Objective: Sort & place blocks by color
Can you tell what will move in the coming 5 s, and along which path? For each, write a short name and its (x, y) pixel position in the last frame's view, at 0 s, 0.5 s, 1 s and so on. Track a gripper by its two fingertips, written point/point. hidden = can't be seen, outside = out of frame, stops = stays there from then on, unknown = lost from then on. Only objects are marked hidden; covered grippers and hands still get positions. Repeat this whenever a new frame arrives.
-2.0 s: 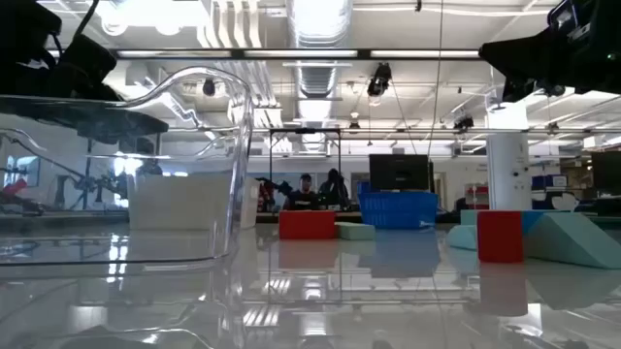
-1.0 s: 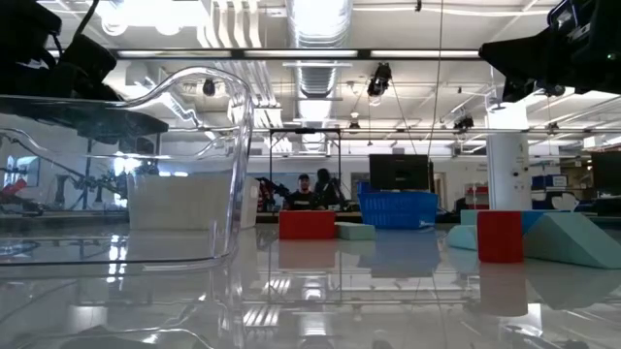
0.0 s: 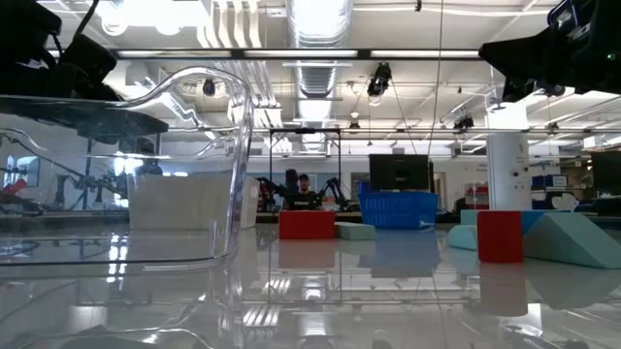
robot's left gripper: (163, 137)/(163, 137) (164, 136)/(164, 136) (168, 38)/(168, 38) (166, 10)/(166, 10) outside (284, 21)/(284, 21) (306, 73)/(306, 73) (298, 158)/(294, 158) (301, 169)/(316, 167) (287, 190)/(312, 186) (284, 216)/(310, 215)
robot's right gripper: (462, 71)/(461, 72) (462, 71)/(461, 72) (458, 75)/(457, 76) (458, 66)/(458, 67) (464, 25)/(463, 26) (466, 15)/(465, 16) (467, 12)/(466, 14) (466, 14)/(465, 16) (463, 23)/(463, 24) stops

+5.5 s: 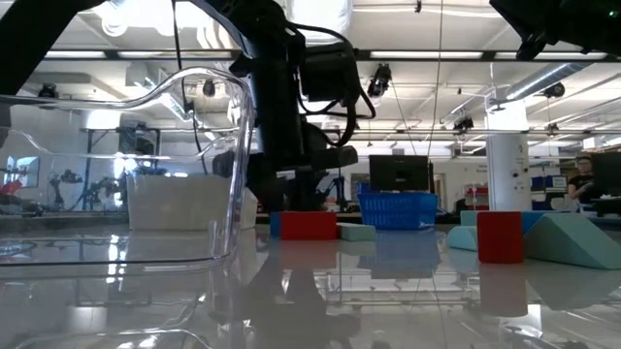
blue rectangular block: (288, 224) hidden hidden hidden (82, 71) (52, 119) (37, 157) (37, 181) (37, 204) (35, 221) (35, 225)
robot's left gripper: (279, 224)/(294, 224) (292, 182)/(303, 181) (288, 56)/(293, 46) outside (109, 62)/(105, 42) (45, 133)/(37, 124) (28, 181)/(17, 181) (25, 197)/(13, 199) (25, 197)/(13, 199) (26, 187)/(4, 187) (148, 53)/(134, 18)

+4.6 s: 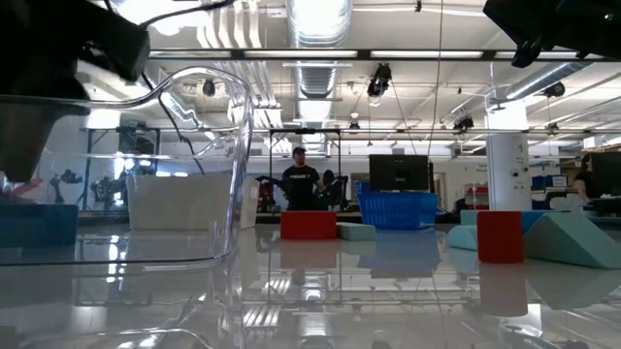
mint green rectangular block: (485, 220) (485, 220) (485, 220) (485, 220) (485, 220) (485, 220) (485, 220) (485, 215) (482, 190) (470, 162) (426, 129)
robot's left gripper: (19, 171)/outside (187, 40)/(175, 10) (267, 58)/(259, 53) (271, 31)/(276, 33) (247, 42)/(253, 44) (242, 45)/(247, 46) stops
robot's right gripper: (459, 28)/(458, 30) (458, 29)/(457, 30) (439, 38)/(438, 39) (415, 68)/(414, 69) (421, 109)/(421, 110) (487, 160)/(488, 160) (465, 188)/(474, 187) (468, 222)/(478, 216) (468, 214)/(474, 212) (457, 155)/(462, 153) (415, 129)/(418, 129)

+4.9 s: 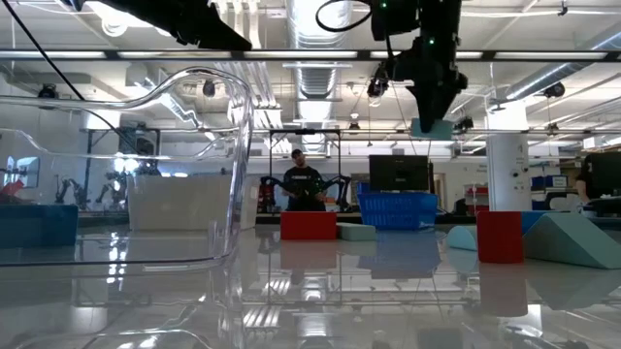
mint green rectangular block: (432, 129) (406, 134) (391, 154) (391, 193) (392, 195) hidden hidden hidden hidden hidden hidden
robot's right gripper: (420, 128)/(424, 128) (395, 128)/(385, 125) (389, 157)/(379, 155) (393, 190)/(381, 188) (397, 190)/(382, 188) (395, 182)/(381, 180) (372, 132)/(375, 133) (376, 121)/(384, 126) (395, 135)/(406, 141) (452, 172)/(464, 172) (534, 213)/(545, 206)

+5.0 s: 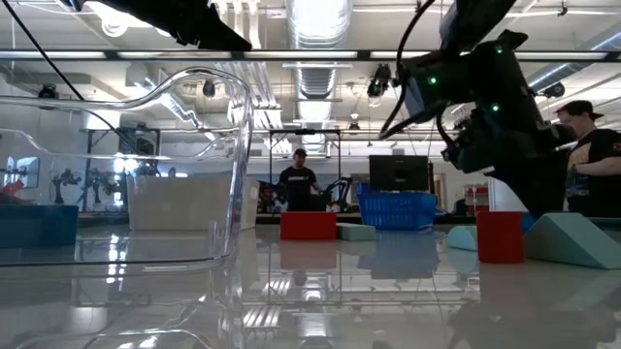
blue cylinder block: (541, 225) (541, 226) (443, 171) (357, 46) (347, 24) (347, 24) (348, 26) (312, 46) (226, 83) (131, 124) (104, 159)
robot's left gripper: (242, 46)/(247, 48) (241, 46)/(247, 48) (247, 32)/(251, 28) (281, 6)/outside (323, 2)/outside (346, 11)/outside (348, 11)/(353, 2) (327, 31)/(332, 24) (201, 80)/(200, 69) (139, 138)/(131, 129) (158, 165)/(150, 154)
robot's right gripper: (534, 213)/(545, 206) (533, 230)/(540, 226) (451, 188)/(455, 191) (341, 37)/(340, 45) (331, 30)/(330, 38) (331, 30)/(330, 37) (331, 30)/(330, 38) (345, 23)/(343, 43) (368, 15)/(370, 33) (365, 28)/(366, 42) (365, 32)/(367, 46)

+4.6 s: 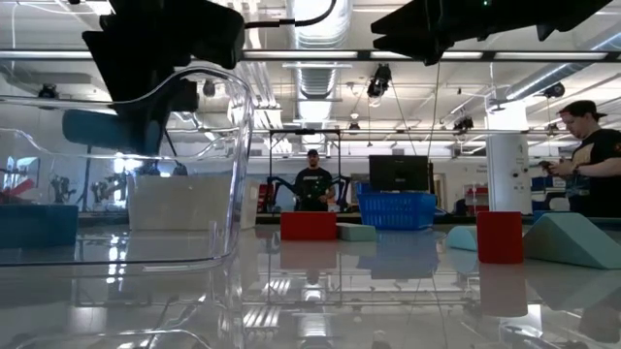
blue cylinder block: (112, 132) (102, 166) (93, 200) (85, 228) (80, 229) (83, 229) (107, 227) (99, 227) (86, 229) (102, 227) (87, 228)
red rectangular block: (309, 226) (309, 226) (309, 226) (309, 226) (309, 226) (309, 226) (309, 226) (309, 226) (309, 205) (309, 99) (315, 33)
robot's left gripper: (149, 143)/(141, 134) (161, 166)/(151, 153) (158, 146)/(145, 129) (264, 38)/(256, 28) (259, 12)/(257, 4) (237, 2)/outside (237, 2)/outside (237, 2)/outside outside outside outside
robot's right gripper: (365, 28)/(366, 42) (365, 32)/(367, 46) (366, 38)/(368, 50) (362, 88)/(363, 96) (332, 120)/(331, 128) (305, 162)/(302, 166) (307, 184)/(305, 185) (298, 223)/(297, 220) (298, 208)/(297, 206) (302, 103)/(302, 104) (304, 17)/(306, 23)

